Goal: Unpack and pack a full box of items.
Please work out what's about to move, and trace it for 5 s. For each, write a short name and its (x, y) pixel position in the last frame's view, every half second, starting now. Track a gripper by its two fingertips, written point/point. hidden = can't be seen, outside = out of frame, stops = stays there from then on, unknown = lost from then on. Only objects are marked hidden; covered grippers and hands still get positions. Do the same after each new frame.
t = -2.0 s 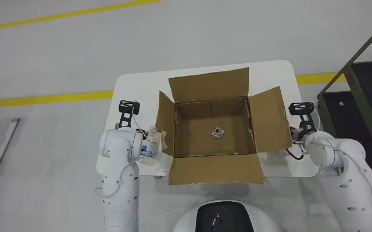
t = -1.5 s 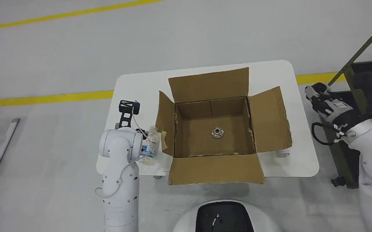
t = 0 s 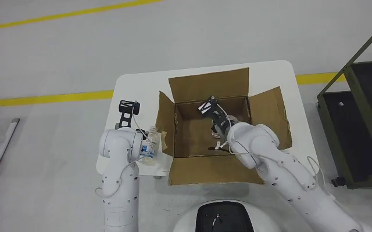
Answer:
round metal flange: (217, 132) (217, 132) hidden hidden hidden hidden hidden hidden hidden (211, 113) (221, 104)
robot's right gripper: (215, 117)/(215, 117) (215, 123)/(216, 123) (209, 127)/(221, 119) (203, 135)/(229, 117) (208, 133)/(221, 124) (211, 134)/(223, 126) (212, 135)/(223, 127) (212, 135)/(221, 128) (210, 128)/(214, 125) (210, 114)/(214, 113) (210, 114)/(214, 113)

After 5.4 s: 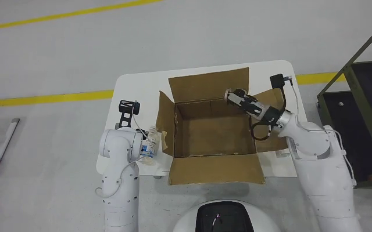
round metal flange: (228, 96) (261, 89) (284, 82) (305, 110) (305, 124) (305, 134) (302, 140) (298, 145) stops
robot's right gripper: (228, 96)/(230, 95) (253, 91)/(253, 91) (285, 81)/(284, 82) (310, 109)/(315, 110) (304, 125)/(310, 124) (305, 132)/(311, 132) (298, 142)/(305, 141) (293, 145)/(307, 142) (296, 118)/(319, 116) (320, 100)/(321, 100) (325, 89)/(325, 89)

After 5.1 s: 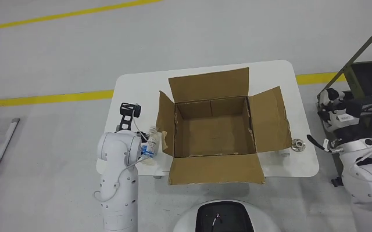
clear bottle with blue and white label: (150, 145) (150, 145) (150, 145) (150, 145) (150, 145) (149, 144) (146, 142) (137, 127) (129, 99) (160, 95) (180, 103)
robot's left gripper: (116, 131)/(151, 137) (123, 144)/(155, 154) (124, 145)/(156, 154) (127, 146)/(157, 150) (129, 148)/(158, 153) (134, 149)/(158, 153) (140, 150)/(153, 152) (127, 140)/(142, 141) (117, 103)/(136, 104) (149, 103)/(167, 109) (158, 102)/(175, 108)

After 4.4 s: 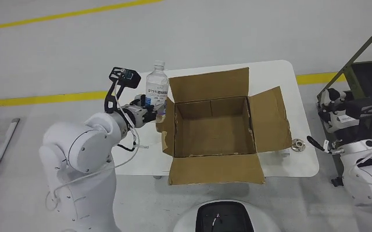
clear bottle with blue and white label: (156, 93) (176, 102) (195, 111) (210, 119) (209, 124) (207, 129) (202, 127) (201, 129) (206, 135) stops
robot's left gripper: (146, 102)/(164, 106) (150, 104)/(168, 109) (196, 117)/(212, 125) (198, 123)/(213, 131) (198, 137)/(214, 140) (197, 138)/(213, 139) (192, 133)/(207, 132) (191, 136)/(206, 135) (186, 135)/(218, 133) (172, 120)/(210, 127) (131, 114)/(173, 113)

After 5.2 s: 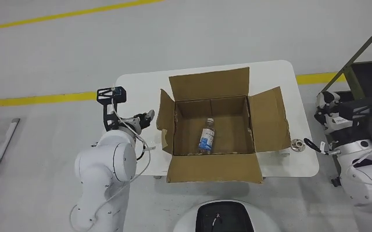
robot's right gripper: (319, 93)/(320, 92) (315, 109)/(315, 109) (303, 123)/(304, 123) (300, 135)/(300, 135) (286, 140)/(315, 130) (278, 142)/(312, 131) (279, 142)/(295, 136) (274, 144)/(292, 138) (272, 145)/(289, 139) (270, 146)/(287, 140) (276, 142)/(283, 140)

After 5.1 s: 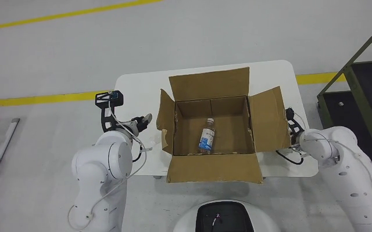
white spray bottle: hidden hidden (295, 108) (287, 110) (244, 121) (234, 124) (219, 126) (223, 126) (223, 129) (218, 133) (212, 135)
robot's right gripper: (278, 141)/(284, 139) (309, 109)/(316, 109) (306, 104)/(308, 102) (291, 110)/(293, 108) (240, 122)/(244, 120) (230, 125)/(235, 123) (215, 127)/(220, 127) (221, 126)/(227, 127) (219, 130)/(225, 131) (215, 132)/(222, 133) (207, 135)/(213, 135)

